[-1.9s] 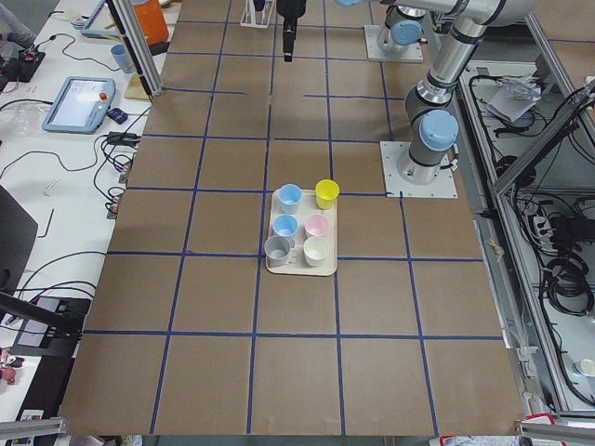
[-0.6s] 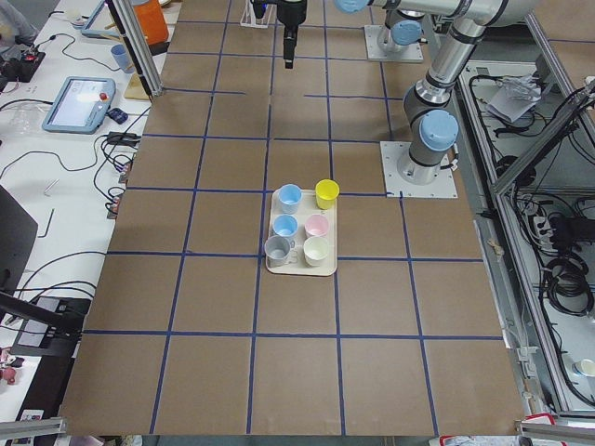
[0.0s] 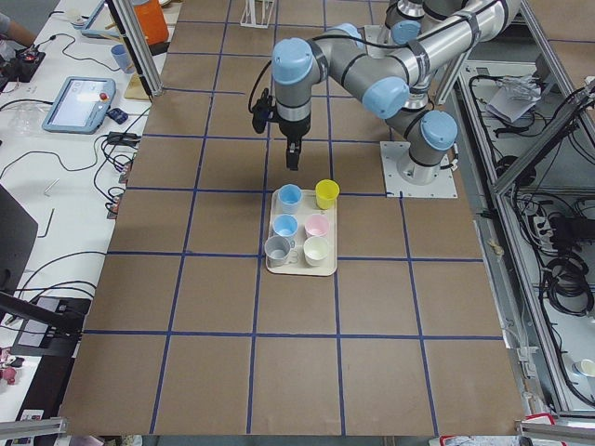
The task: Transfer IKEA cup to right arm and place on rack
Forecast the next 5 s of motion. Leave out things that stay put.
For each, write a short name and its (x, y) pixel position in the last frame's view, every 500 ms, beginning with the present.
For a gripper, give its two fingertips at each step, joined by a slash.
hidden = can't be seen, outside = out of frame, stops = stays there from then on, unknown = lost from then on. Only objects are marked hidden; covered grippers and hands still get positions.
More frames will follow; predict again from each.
robot's left gripper: (294, 154)/(298, 129) (296, 233)/(301, 205) (300, 266)/(306, 238) (304, 273)/(309, 245) (312, 275)/(318, 248) (316, 280)/(322, 253) (318, 279)/(323, 255) (320, 267)/(320, 265) (318, 263)/(319, 262) (310, 236)/(310, 235) (277, 164)/(278, 163)

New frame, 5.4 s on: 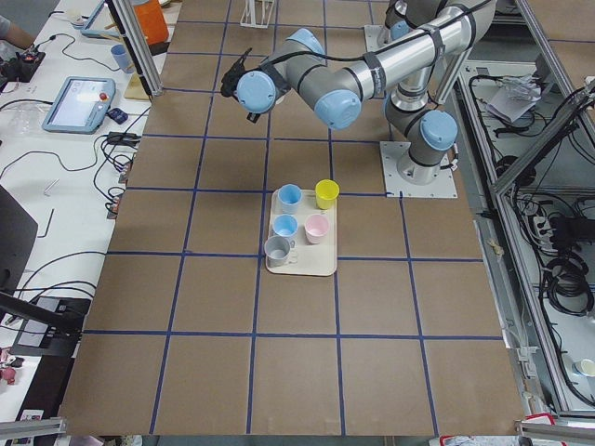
robot's left gripper: (265, 103)/(265, 102) (262, 41)/(263, 40) (263, 7)/(263, 6) outside outside outside outside outside outside outside outside

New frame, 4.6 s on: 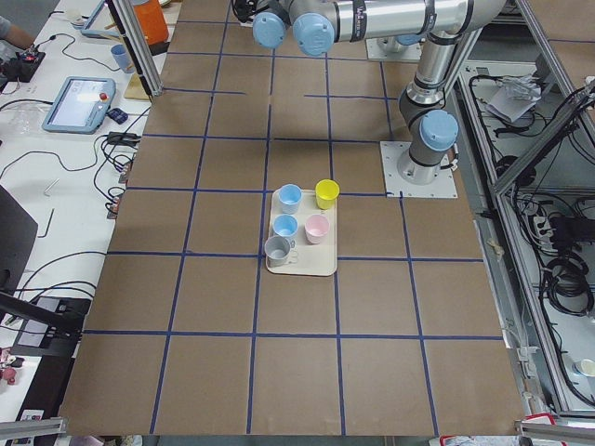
robot's left gripper: outside outside outside (267, 3)/outside (287, 16)/outside (295, 42)/(300, 11) (292, 46)/(297, 25) (263, 59)/(265, 41) (259, 64)/(259, 43) (264, 66)/(264, 45) (271, 63)/(271, 42)
robot's right gripper: outside outside outside outside outside outside (265, 6)/(278, 9) outside outside outside outside

